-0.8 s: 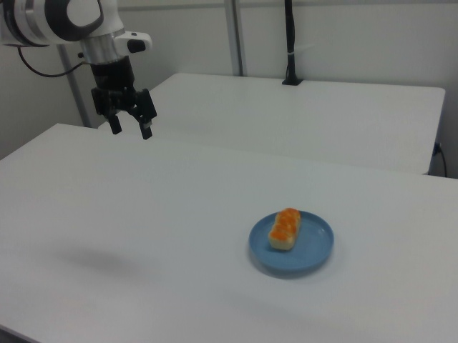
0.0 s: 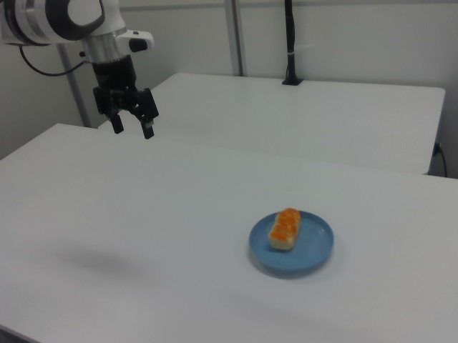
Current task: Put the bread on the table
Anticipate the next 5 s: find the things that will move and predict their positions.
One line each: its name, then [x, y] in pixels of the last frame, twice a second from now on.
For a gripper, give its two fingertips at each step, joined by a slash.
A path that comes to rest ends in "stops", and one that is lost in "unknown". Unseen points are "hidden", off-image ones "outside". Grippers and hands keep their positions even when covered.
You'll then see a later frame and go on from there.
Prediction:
orange-topped bread loaf: [285, 229] [285, 229] [285, 229] [285, 229] [285, 229] [287, 229] [277, 228] [264, 228] [247, 227] [226, 226] [209, 224]
gripper: [149, 138]/[121, 133] [190, 148]/[159, 143] [264, 196]/[231, 190] [295, 232]/[263, 225] [301, 239]/[268, 233] [294, 240]/[277, 236] [293, 225]/[284, 224] [279, 232]/[269, 230] [237, 237]/[228, 236] [210, 233]/[201, 231] [219, 229]/[196, 224]

